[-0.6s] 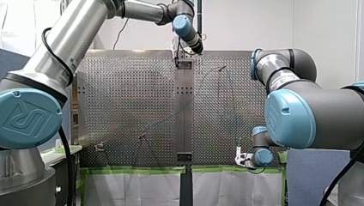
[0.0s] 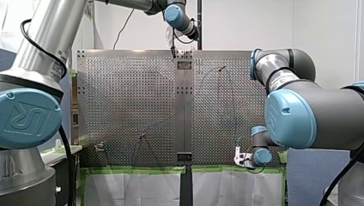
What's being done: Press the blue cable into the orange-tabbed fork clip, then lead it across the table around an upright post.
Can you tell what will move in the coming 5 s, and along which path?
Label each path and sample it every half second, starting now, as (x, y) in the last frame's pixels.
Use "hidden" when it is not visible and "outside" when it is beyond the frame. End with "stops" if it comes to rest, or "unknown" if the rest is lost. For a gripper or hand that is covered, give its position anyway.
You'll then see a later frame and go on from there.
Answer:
robot's left gripper: (196, 34) (191, 23) (185, 15) (189, 34) (188, 43) (184, 53) (182, 62) (178, 76) (174, 87) (171, 95) (163, 110)

